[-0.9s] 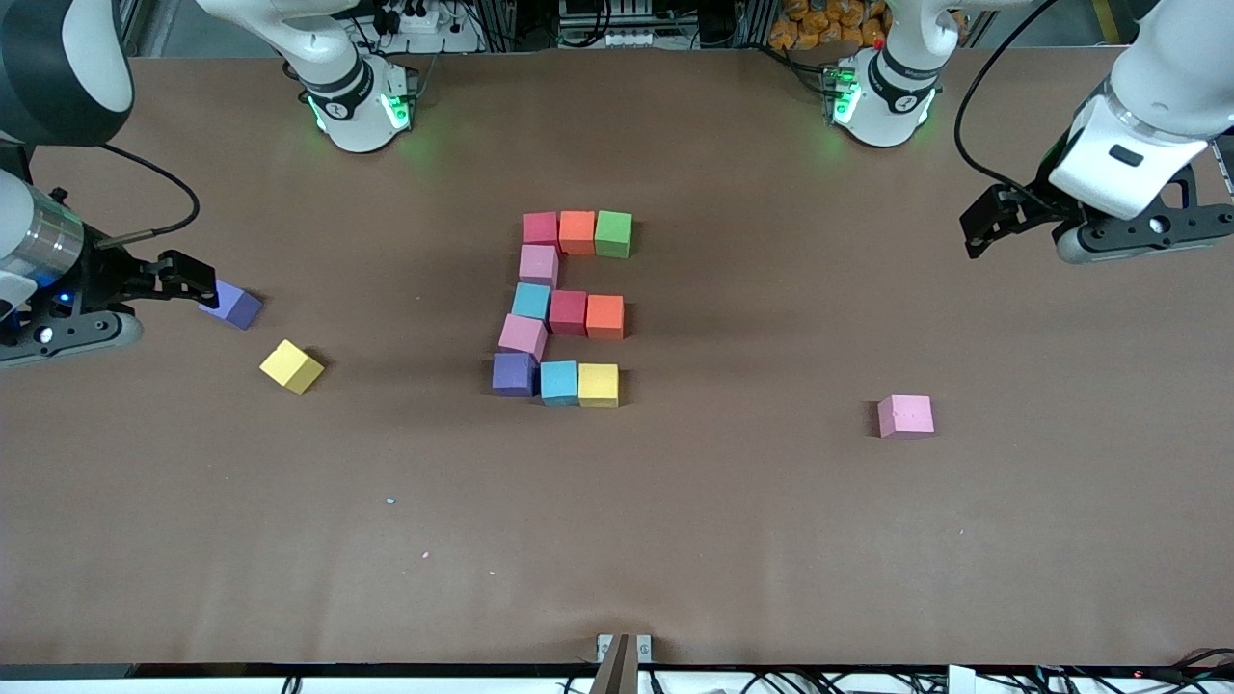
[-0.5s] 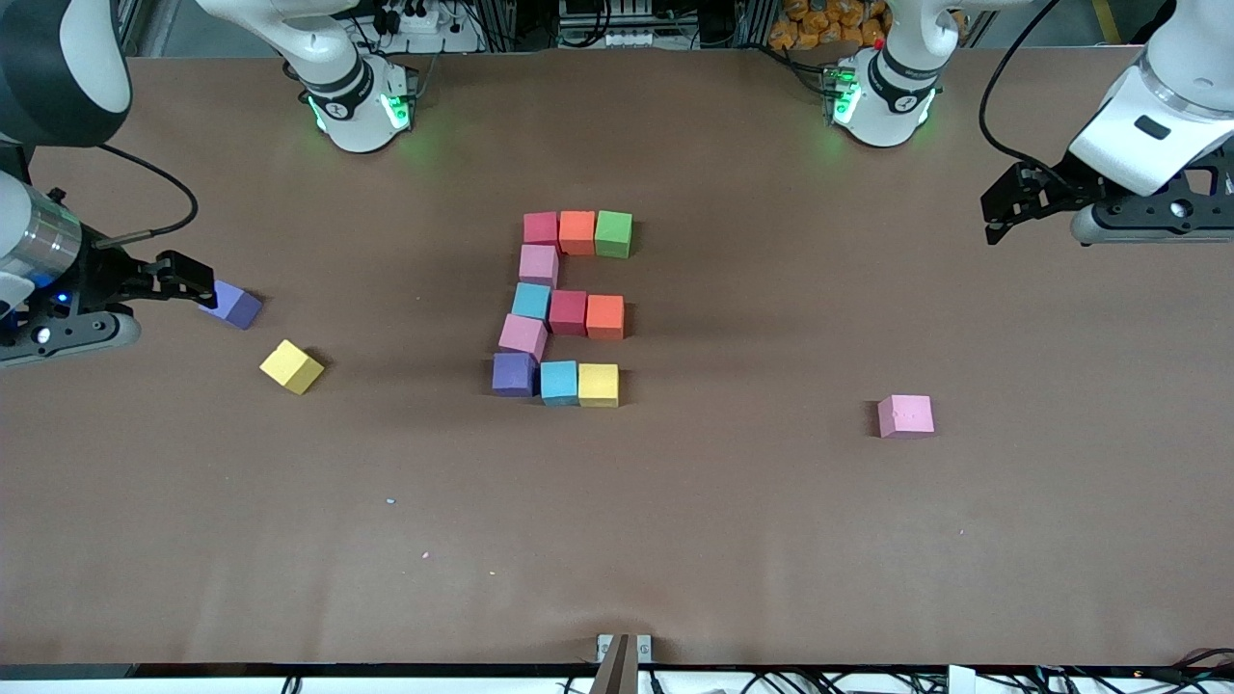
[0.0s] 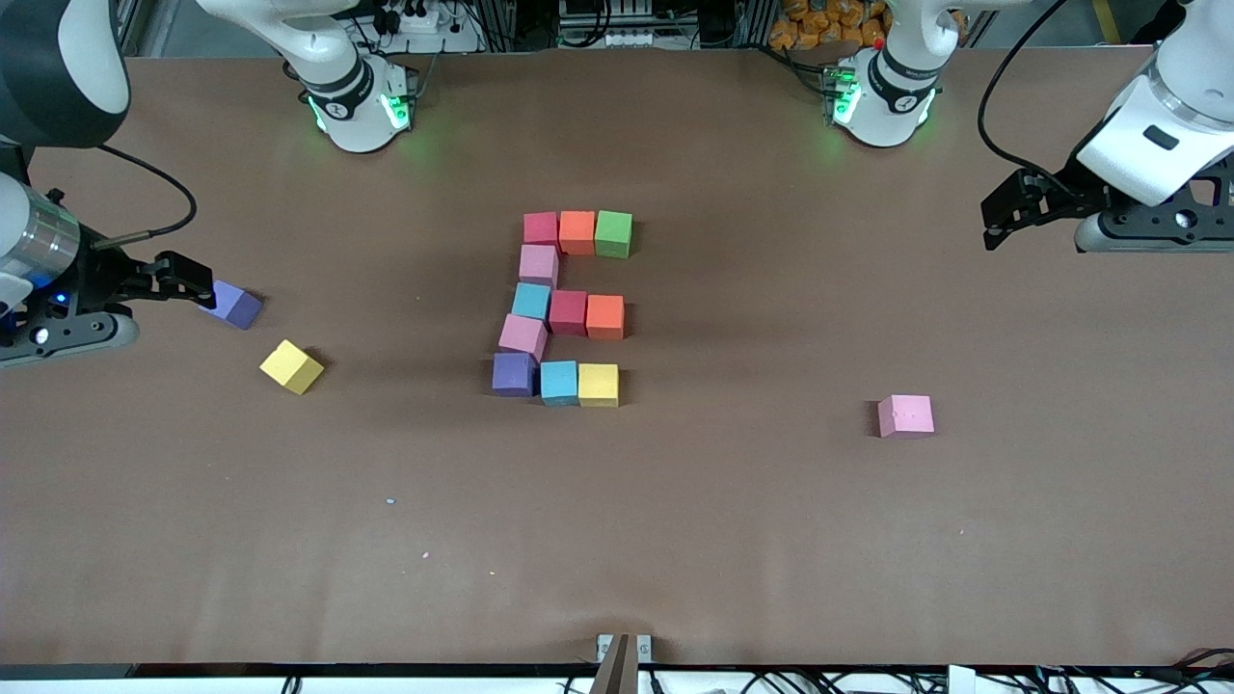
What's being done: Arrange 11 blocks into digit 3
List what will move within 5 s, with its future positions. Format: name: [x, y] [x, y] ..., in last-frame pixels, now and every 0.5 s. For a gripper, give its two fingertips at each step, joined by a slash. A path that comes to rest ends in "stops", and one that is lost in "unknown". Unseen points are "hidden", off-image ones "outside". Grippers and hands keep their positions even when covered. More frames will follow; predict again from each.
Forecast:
robot's right gripper: [135, 317]/[211, 302] [135, 317]/[212, 302] [137, 316]/[214, 301] [139, 315]/[215, 301] [147, 315]/[223, 300] [147, 315]/[223, 300] [175, 321]/[248, 304] [202, 307]/[274, 287] [201, 304]/[273, 283] [254, 296]/[325, 269] [299, 294]/[366, 264]

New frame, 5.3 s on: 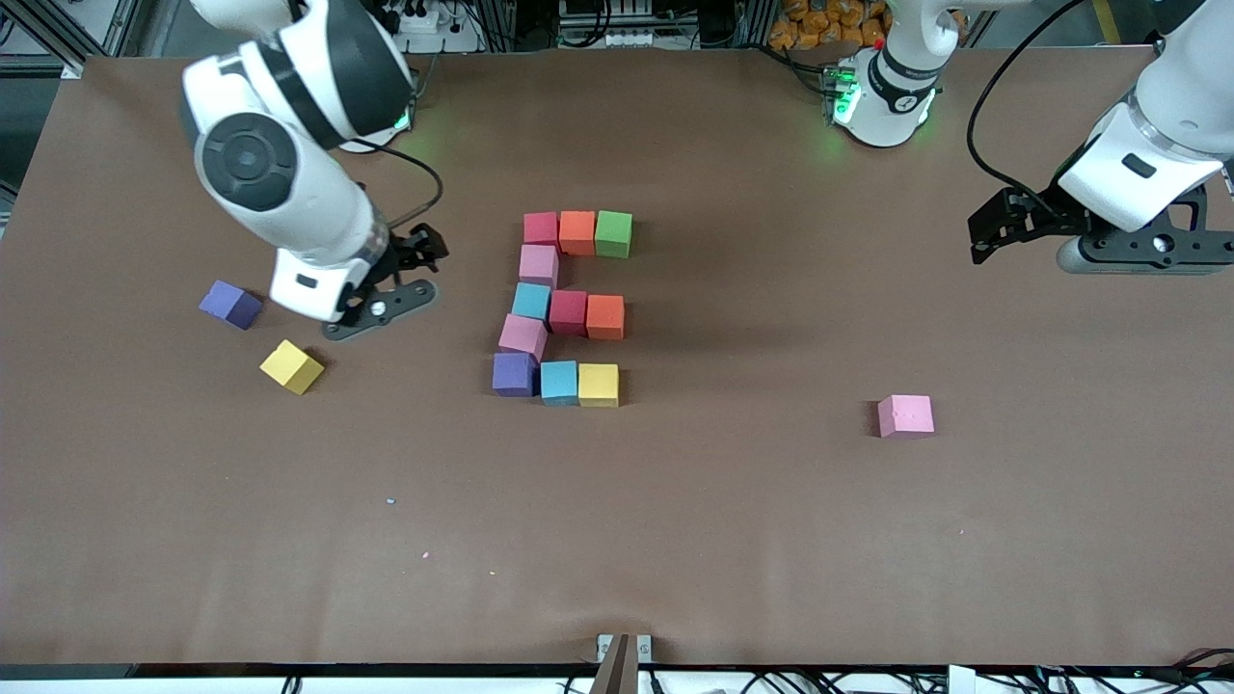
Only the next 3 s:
robot's right gripper: [367, 292]/[429, 265] [365, 288]/[427, 263] [315, 292]/[382, 271] [215, 284]/[289, 270] [156, 281]/[232, 268] [133, 276]/[209, 265] [85, 267]/[163, 258]

